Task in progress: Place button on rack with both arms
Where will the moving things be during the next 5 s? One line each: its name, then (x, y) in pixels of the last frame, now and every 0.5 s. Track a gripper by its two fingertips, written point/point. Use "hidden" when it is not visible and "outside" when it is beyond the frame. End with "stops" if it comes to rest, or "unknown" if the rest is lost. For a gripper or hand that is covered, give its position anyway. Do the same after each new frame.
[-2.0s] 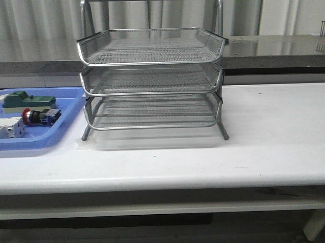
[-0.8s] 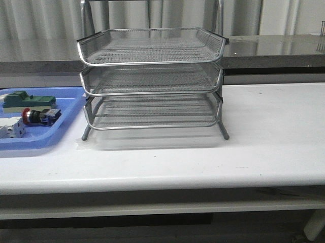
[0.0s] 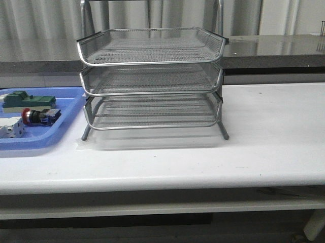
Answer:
silver mesh tray: (151, 79) (151, 79) (151, 79) (151, 79) (151, 79) (151, 79) (151, 80) (150, 82) (151, 90) (149, 96) (148, 98)
robot's right gripper: outside (314, 60)/(314, 60) (275, 54)/(295, 71) (240, 63)/(258, 82) (215, 78)/(229, 95) (207, 75)/(219, 92) (205, 87)/(211, 96) (204, 93)/(207, 98) (221, 102)/(224, 107) (224, 114)/(231, 123) (217, 105)/(240, 132)

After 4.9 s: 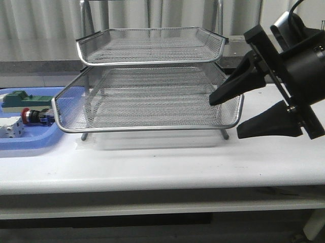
robot's right gripper: (213, 104)/(234, 132) (264, 81)/(293, 100) outside outside outside stops

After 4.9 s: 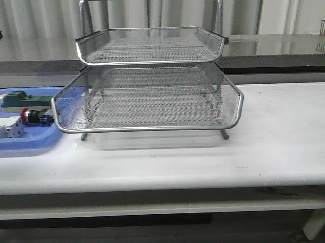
red-capped push button: (41, 117) (41, 117) (41, 117) (41, 117) (41, 117) (41, 117) (40, 117) (37, 97) (35, 75) (37, 54) (60, 36)
robot's left gripper: outside outside/(18, 61) (23, 75)/(36, 90) (28, 96)/(39, 111) (37, 104)/(47, 119) (40, 112)/(50, 127) (42, 117)/(48, 125) (42, 98)/(46, 105) (39, 78)/(45, 84) (30, 50)/(38, 55) (8, 23)/(17, 28)

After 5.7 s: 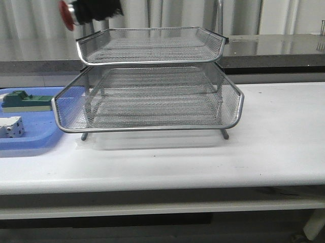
red-capped push button: (91, 11) (124, 57) (146, 93) (146, 99) (150, 104) (150, 105) (150, 105) (150, 107) (149, 110) (141, 113) (140, 112)
robot's left gripper: (94, 11)/(101, 14) (144, 78)/(150, 84) (152, 96)/(159, 103) (150, 98)/(158, 107) (147, 96)/(160, 110) (143, 100)/(156, 114) (143, 100)/(156, 114) (145, 100)/(154, 115) (146, 106)/(153, 122) (143, 117)/(149, 133) (141, 105)/(148, 121)

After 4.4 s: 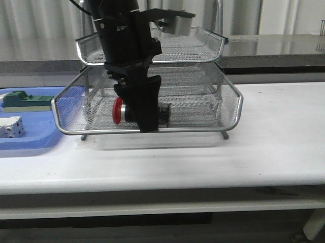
robot's left gripper: (143, 116)/(150, 132) (141, 110)/(148, 127) (141, 84)/(149, 98) outside/(103, 4) outside outside outside outside outside stops
robot's right gripper: outside outside outside outside outside outside outside outside outside outside (321, 65)/(321, 65)

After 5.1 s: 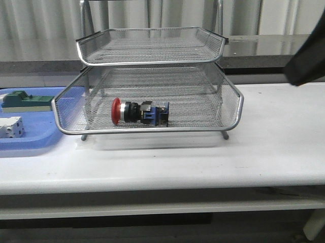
red-capped push button: (140, 112) (140, 112) (142, 106) (145, 95) (148, 84) stops
silver mesh tray: (148, 99) (148, 99) (149, 95) (150, 88) (151, 80) stops
robot's right gripper: (293, 78)/(293, 78) (189, 164)/(189, 164) (157, 155)/(157, 155) (147, 132)/(147, 132) (173, 112)/(173, 112) (175, 101)/(175, 101) (236, 71)/(236, 71) outside outside outside outside

